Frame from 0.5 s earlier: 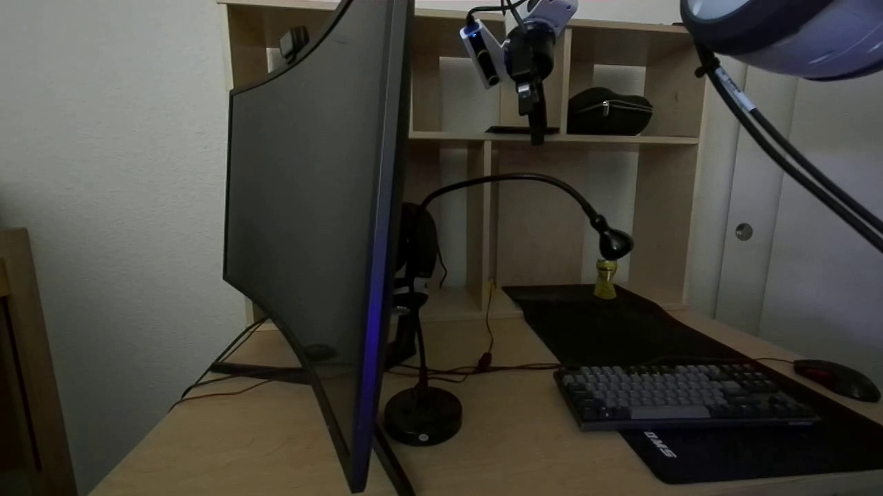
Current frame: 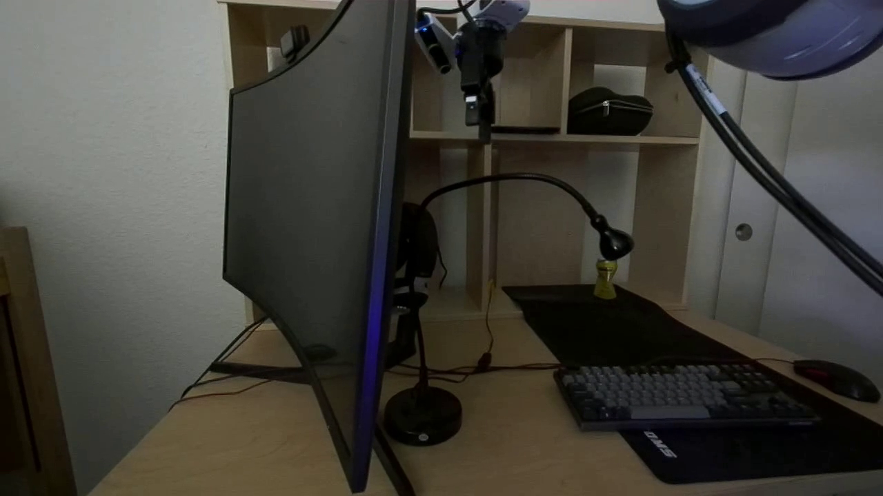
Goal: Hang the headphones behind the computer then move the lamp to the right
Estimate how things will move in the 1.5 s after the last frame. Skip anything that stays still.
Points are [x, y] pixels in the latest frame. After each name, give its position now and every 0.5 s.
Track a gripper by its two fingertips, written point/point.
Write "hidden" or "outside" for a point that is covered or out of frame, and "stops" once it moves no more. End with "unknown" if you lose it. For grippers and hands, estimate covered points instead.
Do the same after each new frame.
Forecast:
gripper: [476, 127]/[486, 144] [443, 128]/[462, 147] [477, 134]/[493, 173] [474, 141]/[488, 181]

